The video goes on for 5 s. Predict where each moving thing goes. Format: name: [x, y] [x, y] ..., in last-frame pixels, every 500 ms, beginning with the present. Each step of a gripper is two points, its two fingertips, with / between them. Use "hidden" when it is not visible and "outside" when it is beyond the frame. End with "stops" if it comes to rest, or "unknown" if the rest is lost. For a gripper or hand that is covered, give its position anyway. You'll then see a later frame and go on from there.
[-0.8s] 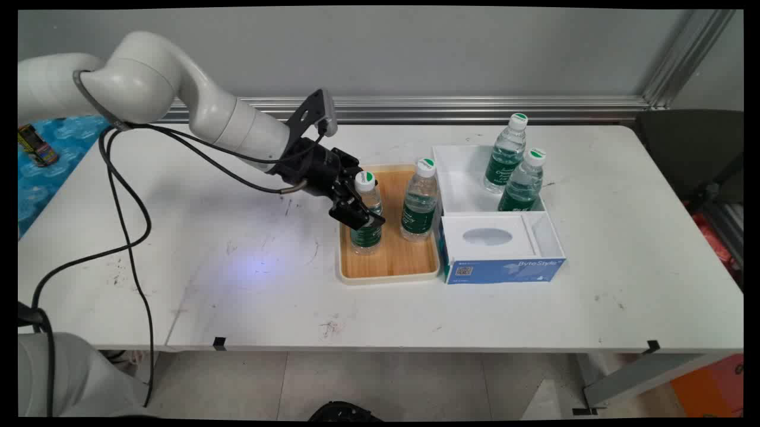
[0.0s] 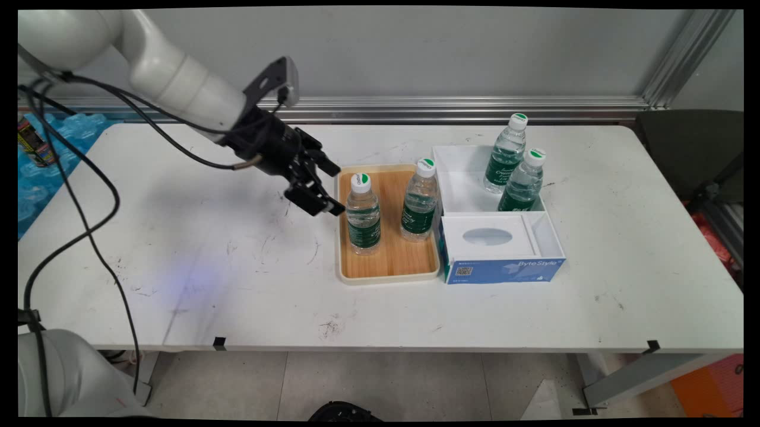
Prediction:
water bottle with green label: [520, 191] [520, 191] [520, 191] [520, 191] [520, 191] [520, 191] [520, 191] [520, 191] [521, 192] [521, 193] [525, 170]
black robot gripper: [342, 211]/[337, 171] [346, 185]/[341, 147] [396, 164]/[387, 129] [458, 144]/[444, 111] [494, 157]/[481, 126] [521, 173]/[508, 142] [535, 183]/[521, 152] [541, 187]/[527, 158] [542, 188]/[530, 163] [543, 190]/[532, 169] [546, 167]/[534, 147]

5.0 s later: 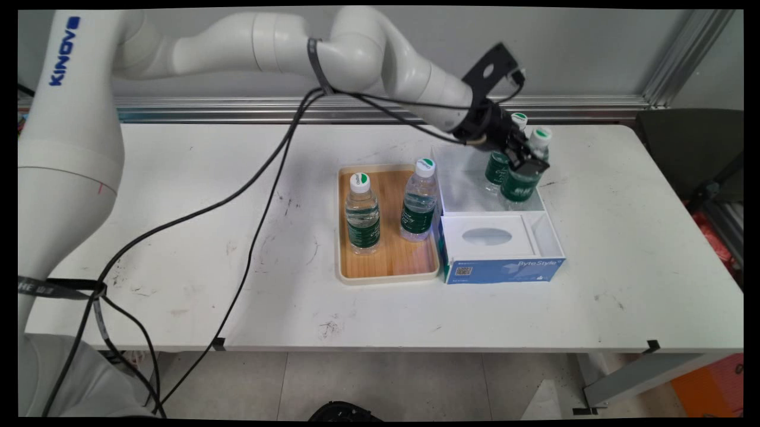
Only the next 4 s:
water bottle with green label: [525, 170] [508, 136] [466, 122] [422, 110] [400, 124] [382, 139] [389, 146] [397, 154] [403, 159]
black robot gripper: [546, 167]/[534, 147] [530, 135]/[519, 116] [486, 119]/[477, 101] [441, 104]/[433, 87] [418, 119]/[411, 101] [398, 135]/[392, 117] [405, 142]/[399, 123] [412, 149]/[406, 130] [417, 154]/[410, 135]

